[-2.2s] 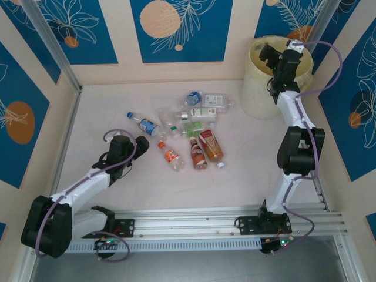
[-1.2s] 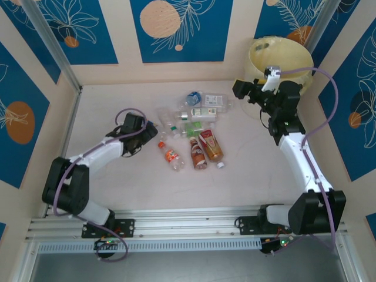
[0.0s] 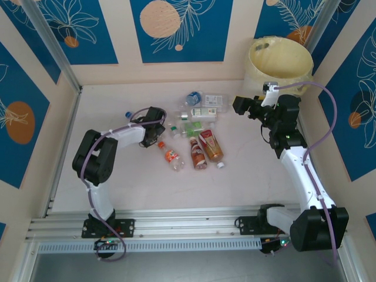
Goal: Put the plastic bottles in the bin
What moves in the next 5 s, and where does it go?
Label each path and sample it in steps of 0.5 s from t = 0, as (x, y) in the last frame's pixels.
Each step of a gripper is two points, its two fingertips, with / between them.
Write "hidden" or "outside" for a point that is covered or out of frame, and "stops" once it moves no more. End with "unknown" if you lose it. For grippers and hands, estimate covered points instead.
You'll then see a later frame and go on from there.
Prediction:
clear bottle with blue cap and blue label: (146, 126) (141, 124) (138, 115) (157, 104) (193, 105) (201, 105) (211, 104) (236, 102) (262, 86) (277, 60) (283, 55)
robot's left gripper: (147, 140)/(157, 130) (145, 138)/(153, 131) (136, 139)/(146, 134) (156, 116)/(164, 115) (192, 121)/(196, 123) (203, 124)/(206, 126) (195, 124)/(204, 128) (172, 122)/(187, 125) (159, 121)/(176, 121) (156, 125)/(174, 124) (155, 127)/(173, 126)
robot's right gripper: (236, 97)/(255, 97) (238, 96)/(257, 97) (239, 95)/(258, 97) (227, 98)/(242, 100) (200, 101)/(210, 100) (197, 99)/(201, 99) (204, 97)/(209, 97) (231, 93)/(238, 96) (261, 81)/(268, 85) (275, 46)/(285, 49) (288, 38)/(297, 43)

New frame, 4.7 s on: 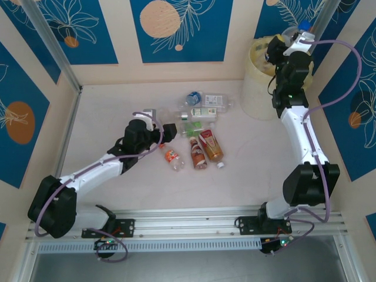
clear bottle with blue cap and blue label: (281, 49) (284, 59) (283, 63) hidden hidden (280, 85) (280, 85) (280, 85) (280, 85) (280, 85) hidden
amber bottle with red label and white cap: (211, 147) (211, 147) (211, 147) (211, 147) (211, 147) (211, 147) (213, 147) (217, 146) (217, 146) (222, 142) (239, 119)
white bin with yellow liner: (276, 78) (276, 78) (279, 79) (286, 82) (287, 84) stops
robot's left gripper: (155, 125)/(173, 125) (155, 127)/(173, 126) (155, 130)/(173, 129) (156, 132)/(173, 130) (154, 132)/(172, 129) (147, 133)/(165, 128) (142, 138)/(160, 131) (141, 138)/(158, 130) stops
robot's right gripper: (280, 36)/(290, 40) (282, 49)/(289, 55) (281, 51)/(292, 64) (272, 53)/(287, 69) (260, 49)/(277, 60) (229, 83)/(248, 86) (202, 132)/(222, 131) (209, 145)/(226, 142) (209, 147)/(224, 146) (215, 142)/(228, 141) (222, 125)/(236, 124)

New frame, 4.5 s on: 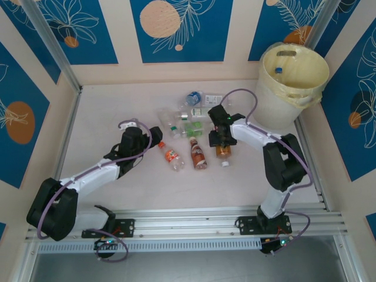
amber bottle with red label and white cap: (222, 142) (239, 119) (257, 96) (288, 58) (293, 53) (299, 57) (305, 66) (306, 75) (301, 84) hidden hidden
robot's left gripper: (140, 138)/(157, 130) (140, 139)/(156, 131) (140, 139)/(156, 130) (139, 141)/(155, 132) (137, 142)/(152, 133) (137, 144)/(153, 134) (139, 146)/(154, 136) (139, 147)/(155, 137) (139, 147)/(155, 137) (140, 146)/(155, 136) (144, 153)/(160, 141)
robot's right gripper: (215, 143)/(228, 141) (222, 125)/(235, 124) (242, 100)/(255, 101) (280, 51)/(297, 54) (290, 46)/(307, 49) (279, 52)/(295, 54) (296, 59)/(310, 65) (309, 65)/(320, 75) (304, 61)/(319, 76) (305, 68)/(322, 86) (270, 80)/(288, 92)

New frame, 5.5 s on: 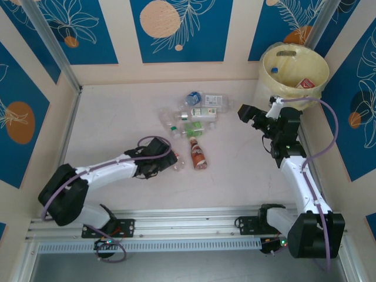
small bottle with orange cap and label: (172, 156) (172, 154) (160, 151) (158, 150) (157, 150) (157, 152) (158, 149) (167, 137) (175, 125) (177, 123) (201, 115)
robot's left gripper: (154, 170)/(172, 160) (165, 164)/(184, 156) (149, 164)/(165, 151) (142, 157)/(154, 140) (142, 156)/(152, 141) (148, 152)/(154, 143) (151, 146)/(157, 139) (164, 125)/(170, 121) (175, 117)/(180, 114) (177, 117)/(182, 113) (165, 115)/(176, 108)
robot's right gripper: (242, 106)/(257, 111) (241, 106)/(257, 110) (240, 106)/(255, 111) (238, 105)/(254, 110) (238, 104)/(254, 108) (236, 105)/(253, 110) (229, 110)/(245, 113) (199, 127)/(211, 126) (171, 137)/(182, 133) (168, 137)/(175, 134) (185, 132)/(193, 130)

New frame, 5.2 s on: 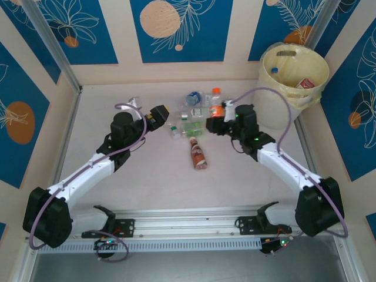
small bottle with orange cap and label: (217, 110) (261, 83) (305, 57) hidden hidden (290, 87) stops
brown bottle with cream cap: (198, 154) (198, 154) (198, 154) (198, 154) (198, 154) (198, 154) (198, 154) (200, 152) (202, 150) (207, 129) (229, 101)
robot's left gripper: (154, 115)/(166, 108) (148, 131)/(163, 123) (140, 134)/(154, 126) (137, 137)/(152, 128) (139, 142)/(155, 132) (144, 143)/(159, 133) (140, 145)/(155, 134) (139, 147)/(154, 136) (139, 149)/(154, 137) (140, 149)/(154, 137) (143, 148)/(157, 137)
robot's right gripper: (207, 120)/(216, 118) (271, 57)/(283, 61) (289, 61)/(299, 69) (295, 57)/(309, 74) (267, 62)/(287, 74) (210, 99)/(229, 97) (190, 146)/(207, 139) (196, 165)/(206, 162) (199, 161)/(206, 157) (202, 143)/(210, 141) (215, 113)/(222, 114)

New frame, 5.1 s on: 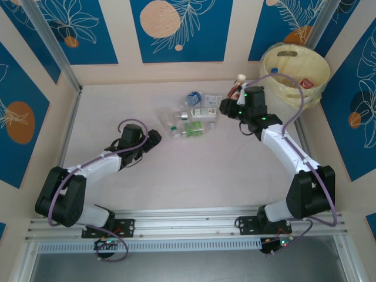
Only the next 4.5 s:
brown bottle with cream cap: (234, 95) (265, 75) (295, 55) hidden hidden hidden hidden (299, 79) stops
robot's left gripper: (143, 149)/(157, 137) (143, 147)/(157, 136) (141, 149)/(155, 137) (139, 149)/(154, 138) (142, 150)/(156, 138) (145, 147)/(159, 137) (153, 139)/(170, 129) (160, 136)/(176, 128) (159, 137)/(174, 132) (165, 134)/(173, 133)
robot's right gripper: (223, 104)/(230, 106) (282, 62)/(289, 67) (286, 53)/(291, 61) (281, 49)/(290, 65) (282, 47)/(291, 63) (268, 56)/(280, 71) (250, 84)/(264, 94) (250, 87)/(264, 97) stops

